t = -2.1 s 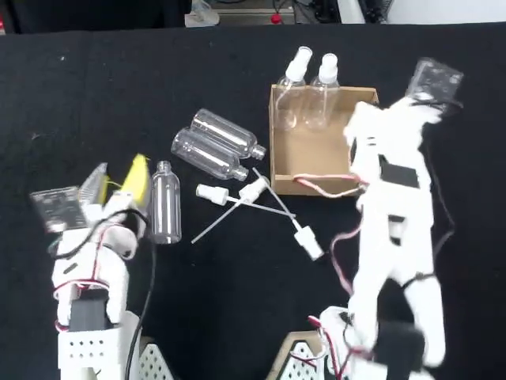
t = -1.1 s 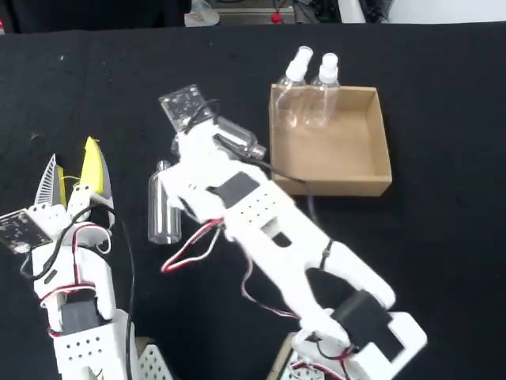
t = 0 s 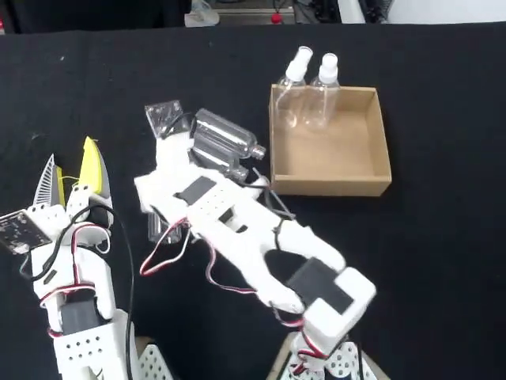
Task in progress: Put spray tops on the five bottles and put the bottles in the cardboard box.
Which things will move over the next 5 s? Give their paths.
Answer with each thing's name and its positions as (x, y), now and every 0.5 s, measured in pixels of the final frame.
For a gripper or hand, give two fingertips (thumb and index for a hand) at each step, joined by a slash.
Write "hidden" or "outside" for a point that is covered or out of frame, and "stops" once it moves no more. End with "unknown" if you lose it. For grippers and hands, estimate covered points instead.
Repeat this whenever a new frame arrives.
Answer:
clear plastic bottle: (164, 203) (165, 205) (202, 194) (323, 217) (445, 240) (448, 250) (451, 260) (454, 268) (454, 268) (453, 267) hidden
right gripper: (152, 198)/(181, 192) (153, 206)/(179, 203) (187, 192)/(213, 184) (310, 212)/(336, 207) (433, 231)/(460, 230) (449, 235)/(475, 232) (464, 239)/(490, 234) (471, 244)/(498, 237) (449, 256)/(481, 248) (440, 261)/(471, 253) (441, 250)/(470, 246)

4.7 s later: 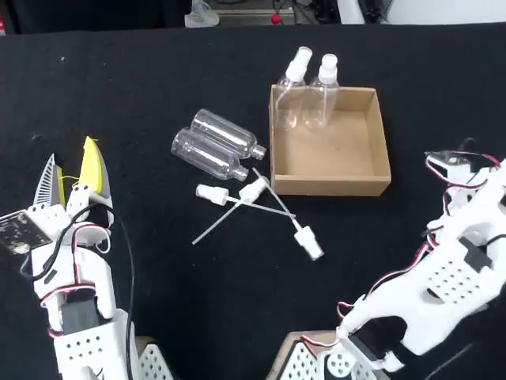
clear plastic bottle: (452, 267) hidden (457, 220) hidden hidden hidden (465, 204) (467, 201) (471, 195) hidden (481, 165)
right gripper: (439, 261)/(468, 253) (443, 243)/(471, 240) (444, 224)/(472, 226) (448, 213)/(475, 217) (451, 209)/(478, 214) (452, 205)/(478, 210) (452, 200)/(479, 206) (454, 194)/(482, 200) (458, 187)/(486, 194) (463, 173)/(492, 184) (470, 148)/(500, 165)

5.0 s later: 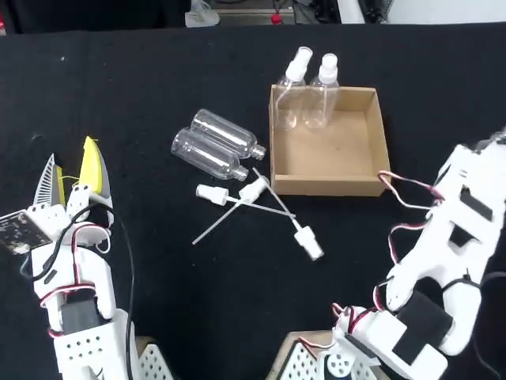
clear plastic bottle: (481, 165) (477, 169) (472, 180) (466, 192) (461, 201) (459, 204) (456, 203) (455, 195) (467, 183) (457, 178) (446, 177)
left gripper: (53, 154)/(88, 136) (53, 154)/(88, 136) (53, 154)/(88, 136) (53, 154)/(88, 136) (53, 154)/(88, 136) (53, 154)/(88, 136) (53, 154)/(88, 136) (53, 154)/(88, 136) (109, 162)/(145, 158) (157, 171)/(192, 176) (175, 177)/(210, 182)
right gripper: (470, 148)/(500, 165) (465, 147)/(494, 170) (462, 156)/(491, 180) (459, 165)/(489, 190) (453, 176)/(483, 201) (446, 184)/(478, 209) (442, 183)/(474, 206) (439, 175)/(472, 196) (449, 165)/(484, 184) (438, 163)/(475, 178) (428, 164)/(464, 177)

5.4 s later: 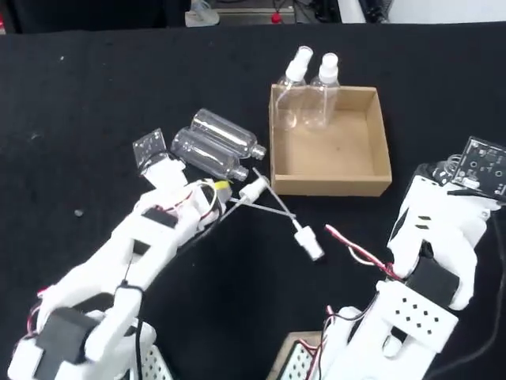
clear plastic bottle: (446, 177) (445, 178) (445, 178) (444, 178) (444, 178) (444, 178) (408, 171) (330, 177) (243, 187) (226, 192) (227, 197)
white spray top with tube: (236, 200) (226, 209) (216, 217) (205, 223) (199, 224) (196, 224) (190, 220) (166, 195) (138, 164) (154, 155) (180, 151)
left gripper: (192, 181)/(226, 187) (191, 188)/(219, 191) (189, 195)/(212, 196) (186, 198)/(210, 198) (183, 195)/(213, 195) (183, 192)/(203, 190) (178, 187)/(193, 184) (154, 169)/(170, 164) (126, 148)/(144, 141) (141, 143)/(165, 139) (166, 141)/(198, 143)
right gripper: (428, 164)/(464, 177) (427, 164)/(464, 177) (427, 164)/(463, 177) (426, 165)/(463, 177) (426, 165)/(463, 178) (426, 165)/(463, 178) (389, 162)/(425, 169) (308, 171)/(343, 165) (218, 185)/(251, 163) (201, 191)/(234, 167) (203, 195)/(236, 173)

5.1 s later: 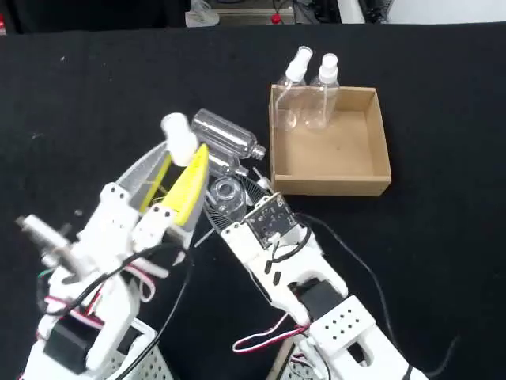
clear plastic bottle: (228, 198) (228, 198) (228, 198) (228, 198) (228, 206) (315, 159) (369, 124) (376, 107) (373, 97) (368, 97) (366, 97)
white spray top with tube: (185, 150) (198, 151) (210, 152) (222, 180) (226, 194) (319, 146) (379, 110) (387, 92) (383, 82) (379, 82) (376, 82)
left gripper: (172, 140)/(205, 144) (185, 142)/(216, 146) (199, 143)/(226, 147) (209, 153)/(246, 164) (145, 141)/(185, 140) (124, 163)/(159, 156) (122, 168)/(156, 161) stops
right gripper: (203, 196)/(236, 174) (203, 196)/(236, 174) (203, 196)/(236, 174) (203, 196)/(236, 174) (206, 206)/(239, 182) (289, 154)/(331, 148) (347, 110)/(386, 118) (357, 92)/(394, 102) (357, 84)/(391, 93) (353, 83)/(386, 92) (351, 83)/(384, 92)

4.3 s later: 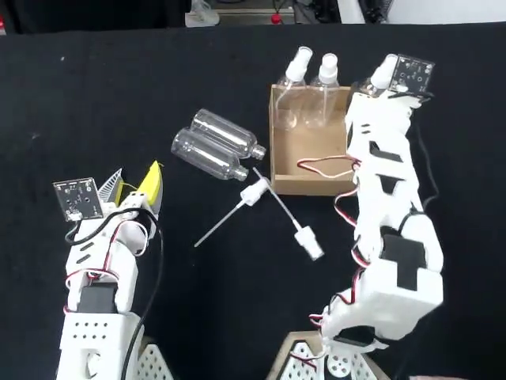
right gripper: (354, 83)/(387, 92) (352, 83)/(385, 92) (350, 82)/(383, 92) (349, 82)/(382, 92) (348, 82)/(381, 91) (347, 82)/(380, 91) (343, 86)/(381, 93) (340, 91)/(383, 95) (342, 97)/(384, 101) (344, 108)/(386, 111) (335, 127)/(375, 128)
human hand: outside outside (405, 370)/(395, 378) (410, 369)/(391, 377) (418, 367)/(386, 375) (426, 365)/(381, 373) (442, 365)/(383, 376) (461, 366)/(387, 378) outside outside outside

